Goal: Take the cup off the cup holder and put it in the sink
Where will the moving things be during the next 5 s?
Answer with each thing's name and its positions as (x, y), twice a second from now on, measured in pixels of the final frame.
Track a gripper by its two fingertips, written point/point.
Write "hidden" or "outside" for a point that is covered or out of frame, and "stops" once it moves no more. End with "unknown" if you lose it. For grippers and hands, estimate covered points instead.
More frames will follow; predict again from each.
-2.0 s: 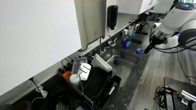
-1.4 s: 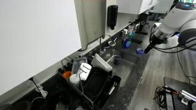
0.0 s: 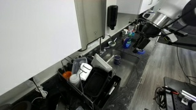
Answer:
gripper: (133, 47)/(134, 52) (125, 54)/(130, 60) (124, 54)/(129, 60) (119, 55)/(125, 61) (108, 56)/(115, 63) (101, 57)/(110, 64) (94, 60)/(102, 66) (90, 61)/(98, 68) (88, 62)/(96, 69) (89, 66)/(97, 73) (90, 67)/(99, 75)

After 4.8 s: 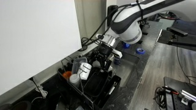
white mug: (85, 71) (85, 71) (84, 71) (84, 71) (85, 71) (85, 73) (86, 72) (87, 70) (93, 74) (101, 74) (108, 63)
gripper: (89, 67)/(98, 75) (90, 67)/(100, 75) (92, 68)/(101, 76) (92, 67)/(100, 75) (90, 71)/(97, 79) (90, 75)/(93, 79) (91, 76)/(91, 76) (92, 73)/(92, 73) (100, 76)/(101, 77) (107, 80)/(107, 80) (114, 64)/(114, 65)

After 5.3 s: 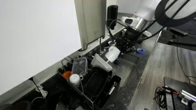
white mug: (112, 54) (120, 48) (125, 52) (125, 57) (125, 63) (125, 67) (125, 68) (122, 68) (121, 68) (120, 68) (120, 70)
gripper: (118, 56)/(118, 56) (125, 49)/(125, 50) (130, 53)/(130, 53) (131, 62)/(131, 62) (130, 68)/(130, 68) (129, 68)/(129, 68) (128, 69)/(128, 70) (124, 70)/(125, 70) (123, 68)/(123, 68) (123, 69)/(123, 70) (122, 71)/(122, 71)

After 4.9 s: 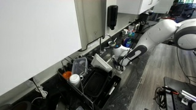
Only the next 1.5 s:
gripper: (122, 70)/(122, 71) (122, 70)/(123, 72) (120, 65)/(121, 70) (121, 55)/(122, 61)

